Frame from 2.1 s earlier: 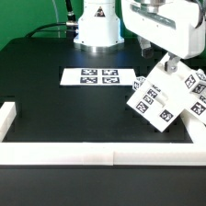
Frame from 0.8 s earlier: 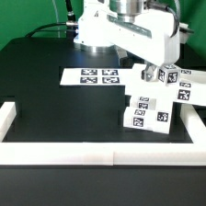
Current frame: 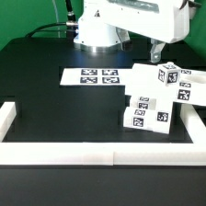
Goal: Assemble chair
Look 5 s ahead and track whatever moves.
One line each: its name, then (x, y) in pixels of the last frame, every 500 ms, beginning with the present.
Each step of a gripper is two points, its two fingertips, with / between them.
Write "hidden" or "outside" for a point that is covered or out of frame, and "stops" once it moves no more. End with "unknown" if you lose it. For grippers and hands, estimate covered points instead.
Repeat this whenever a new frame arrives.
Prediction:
gripper: (129, 51)/(151, 60) (146, 52)/(181, 57) (146, 55)/(184, 56) (146, 64)/(181, 61) (146, 68)/(180, 65) (149, 75)/(183, 72) (156, 75)/(176, 74) (158, 74)/(174, 75) (159, 73)/(175, 75) (161, 73)/(175, 76) (160, 71)/(172, 76)

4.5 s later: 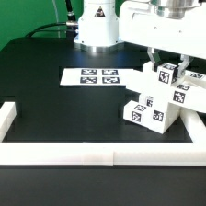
white chair assembly: (166, 95) (166, 94) (166, 93) (166, 93) (166, 93) (165, 92) (164, 92) (162, 91) (162, 90) stops
white tagged cube nut: (167, 74) (169, 74) (170, 75) (171, 75) (170, 75) (165, 74) (161, 72) (154, 69) (152, 69) stops
gripper: (161, 73)/(175, 76) (160, 71)/(172, 76) (156, 70)/(174, 79) (154, 68)/(178, 80) (154, 68)/(178, 80) (154, 68)/(178, 81) (143, 67)/(167, 78) (136, 70)/(159, 81) (135, 70)/(159, 81) (141, 57)/(166, 66) (141, 50)/(166, 57)

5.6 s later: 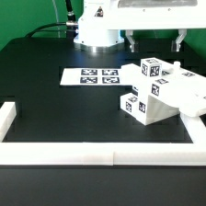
white tagged cube nut: (140, 85) (140, 85) (140, 85) (140, 85) (140, 85) (140, 85) (140, 85) (140, 85) (138, 84) (136, 84) (136, 79)
gripper: (139, 51)/(172, 51) (137, 53)/(167, 49) (143, 51)/(169, 47) (140, 58)/(165, 54) (123, 72)/(147, 69) (126, 77)/(149, 75) (127, 80)/(149, 78) (129, 84)/(151, 82) (128, 87)/(150, 86) (133, 87)/(142, 86) (132, 85)/(141, 85)

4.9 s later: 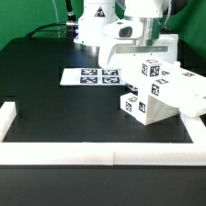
white tagged cube nut: (135, 83) (140, 61) (147, 50) (158, 45) (165, 43) (166, 47) (169, 50) (172, 53) (173, 54) (173, 55) (175, 55)
gripper: (132, 87)/(141, 86) (134, 65)/(144, 64) (142, 54)/(153, 52) (154, 47)/(165, 45) (158, 47)/(170, 46) (160, 51)/(172, 50) (162, 54)/(175, 53) (164, 57)/(177, 56) (165, 59)/(177, 58) (166, 60)/(178, 58) (168, 60)/(180, 58)

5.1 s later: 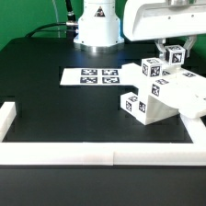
white tagged cube nut: (175, 55) (177, 56) (179, 56) (180, 56) (179, 56) (179, 56) (179, 56) (178, 53) (179, 54) (178, 57) (179, 59)
gripper: (169, 60)/(181, 58) (169, 61)/(182, 59) (172, 61)/(184, 60) (173, 61)/(186, 60) (172, 60)/(184, 59) (172, 61)/(185, 60) (172, 60)/(185, 59) (171, 58)/(184, 57) (172, 59)/(185, 58) (171, 62)/(184, 61) (172, 63)/(185, 62)

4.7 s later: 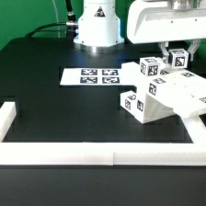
white tagged cube nut: (150, 67) (150, 67) (150, 67) (149, 67) (148, 66) (148, 64) (147, 63) (147, 63) (147, 63) (147, 64) (146, 64)
white tagged cube nut: (178, 59) (179, 59) (179, 59) (179, 59) (179, 59) (180, 59) (183, 60) (183, 60) (183, 60) (182, 60) (181, 60)
gripper: (171, 63)/(184, 62) (172, 63)/(185, 62) (172, 63)/(185, 62) (171, 63)/(185, 63) (172, 62)/(186, 63) (174, 62)/(186, 63) (167, 60)/(196, 64) (165, 61)/(198, 62) (165, 62)/(196, 60) (166, 64)/(193, 60) (172, 63)/(183, 61)

